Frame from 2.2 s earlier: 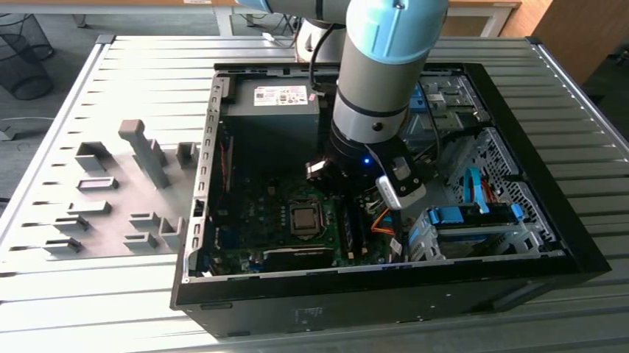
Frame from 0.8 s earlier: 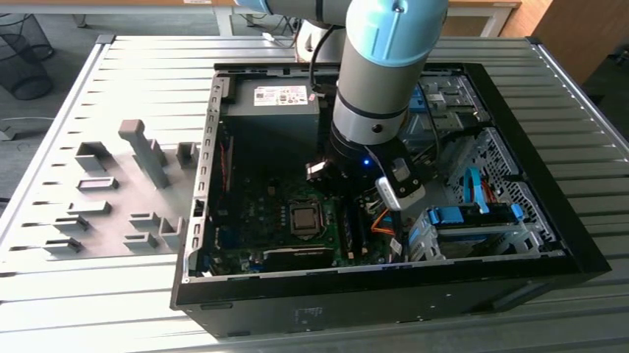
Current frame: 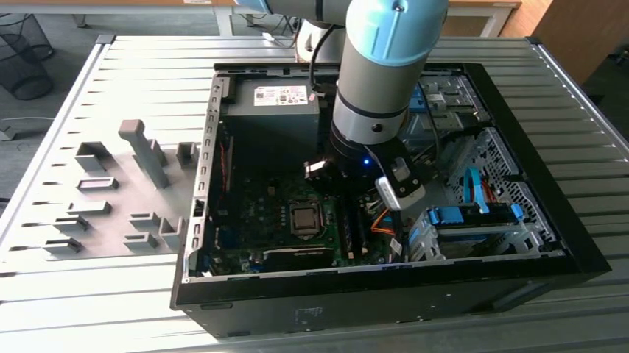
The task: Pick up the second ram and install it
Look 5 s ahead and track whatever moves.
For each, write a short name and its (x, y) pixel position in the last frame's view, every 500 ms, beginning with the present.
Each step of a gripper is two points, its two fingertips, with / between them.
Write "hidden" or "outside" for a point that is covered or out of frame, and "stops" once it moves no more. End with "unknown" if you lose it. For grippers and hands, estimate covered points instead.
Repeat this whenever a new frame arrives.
gripper: (351, 219)/(341, 219) (353, 214)/(342, 214) (351, 213)/(344, 213) (347, 213)/(347, 213) (347, 215)/(347, 215) (347, 216)/(346, 216) (346, 217)/(346, 217) (347, 211)/(347, 211) (349, 204)/(349, 204) stops

